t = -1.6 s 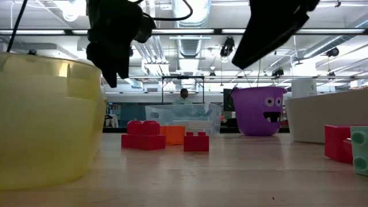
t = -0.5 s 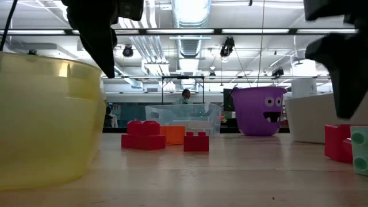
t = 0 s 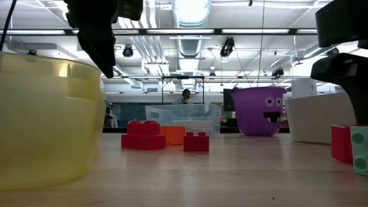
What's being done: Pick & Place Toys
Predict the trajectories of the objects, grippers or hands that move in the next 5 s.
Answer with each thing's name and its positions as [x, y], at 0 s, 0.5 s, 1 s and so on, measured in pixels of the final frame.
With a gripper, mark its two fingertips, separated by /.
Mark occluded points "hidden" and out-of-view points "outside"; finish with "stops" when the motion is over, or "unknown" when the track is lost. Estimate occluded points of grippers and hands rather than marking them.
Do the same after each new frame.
red curved toy block: [351, 144] [303, 86] [253, 33] [219, 4] [214, 1] [207, 5] [206, 5] [199, 7] [157, 9] [77, 11] [42, 39]
robot's left gripper: [111, 77]/[112, 65] [126, 69]/[127, 51] [180, 26]/outside [195, 13]/outside [198, 20]/outside [208, 15]/outside [209, 14]/outside [206, 18]/[212, 3] [167, 16]/outside outside [59, 63]/[45, 43]
robot's right gripper: outside outside/[352, 132] [249, 47]/[248, 47] [206, 8]/[210, 9] [203, 7]/[206, 9] [202, 11]/[205, 12] [201, 9]/[204, 12] [198, 8]/[205, 14] [200, 7]/[204, 16] [203, 14]/[206, 22] [203, 14]/[206, 23]

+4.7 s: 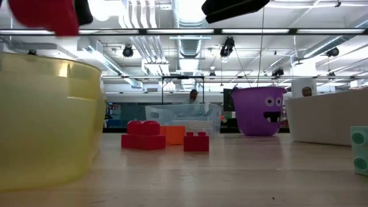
red curved toy block: [45, 12] [40, 57] [36, 103] [32, 148] [35, 140] [38, 132] [42, 129] [45, 131] [45, 131] [45, 131] [40, 132]
robot's left gripper: [71, 17]/outside [56, 95]/[42, 83] [65, 114]/[49, 103] [64, 139]/[45, 134] [68, 142]/[36, 134] [66, 145]/[16, 136] [74, 110]/[31, 82] [78, 99]/[55, 80] [92, 86]/[82, 70] [142, 76]/[125, 69] [160, 93]/[142, 93]
robot's right gripper: [203, 14]/[206, 23] [203, 16]/[207, 24] [205, 20]/[208, 27] [206, 23]/[209, 28] [206, 22]/[209, 28] [206, 22]/[209, 28] [206, 23]/[209, 28] [207, 24]/[209, 29] [208, 24]/[209, 30] [209, 26]/[210, 30] [216, 36]/[215, 37]

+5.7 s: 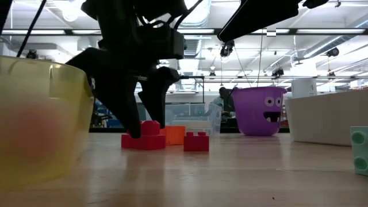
red curved toy block: [33, 132] [32, 132] [32, 132] [49, 129] [40, 132] [36, 140] [35, 147] stops
red stepped toy block: [143, 136] [143, 136] [143, 136] [142, 136] [141, 136] [142, 131] [143, 118] [131, 74] [68, 25] [0, 9] hidden
translucent yellow tub: [33, 121] [33, 120] [33, 120] [44, 109] [47, 107] [45, 114] [44, 121] stops
robot's left gripper: [160, 126]/[137, 133] [160, 130]/[134, 136] [159, 131]/[131, 136] [156, 137]/[141, 141] [154, 138]/[141, 141] [153, 133]/[144, 135] [155, 120]/[146, 122] [151, 76]/[144, 74] [82, 31]/[69, 22] outside outside
robot's right gripper: [220, 41]/[218, 40] [220, 41]/[218, 40] [220, 41]/[218, 40] [220, 39]/[218, 38] [220, 39]/[218, 38] [220, 39]/[218, 38] [220, 39]/[218, 38] [220, 39]/[218, 38] [220, 39]/[218, 38] [218, 37]/[218, 38] [217, 34]/[217, 37]

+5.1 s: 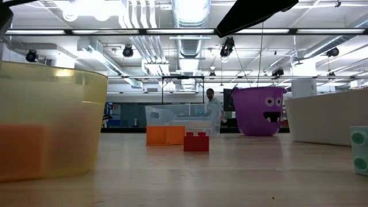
robot's left gripper: outside outside outside outside outside outside outside outside [59, 43]/[48, 23] [66, 42]/[52, 23] [75, 35]/[59, 16]
robot's right gripper: [218, 34]/[217, 37] [218, 34]/[217, 37] [218, 33]/[217, 37] [218, 33]/[217, 37] [218, 33]/[217, 37] [218, 33]/[217, 37] [217, 34]/[217, 37] [208, 47]/[225, 69] [296, 52]/[315, 69] outside outside

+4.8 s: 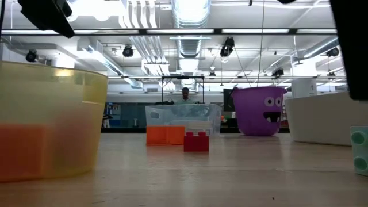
mint green toy block: [365, 151] [365, 151] [365, 151] [365, 151] [355, 127] [340, 92] hidden hidden hidden hidden hidden
robot's left gripper: [74, 35]/[58, 15] [76, 36]/[60, 16] [76, 35]/[60, 15] [76, 35]/[60, 15] [76, 34]/[61, 14] [83, 20]/outside outside outside outside outside outside
robot's right gripper: outside outside outside outside outside [298, 48]/[304, 58] outside outside outside outside outside

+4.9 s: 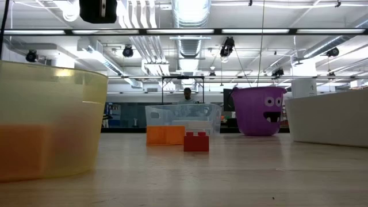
red curved toy block: [35, 147] [35, 147] [35, 147] [35, 147] [35, 147] [35, 147] [34, 147] [31, 147] [31, 147] [23, 147] [22, 147]
robot's left gripper: outside outside outside [77, 29]/[77, 11] outside outside outside outside outside outside outside
robot's right gripper: outside outside outside outside [168, 73]/[192, 80] [178, 99]/[200, 100] [183, 107]/[206, 109] [183, 108]/[206, 110] [181, 108]/[204, 109] stops

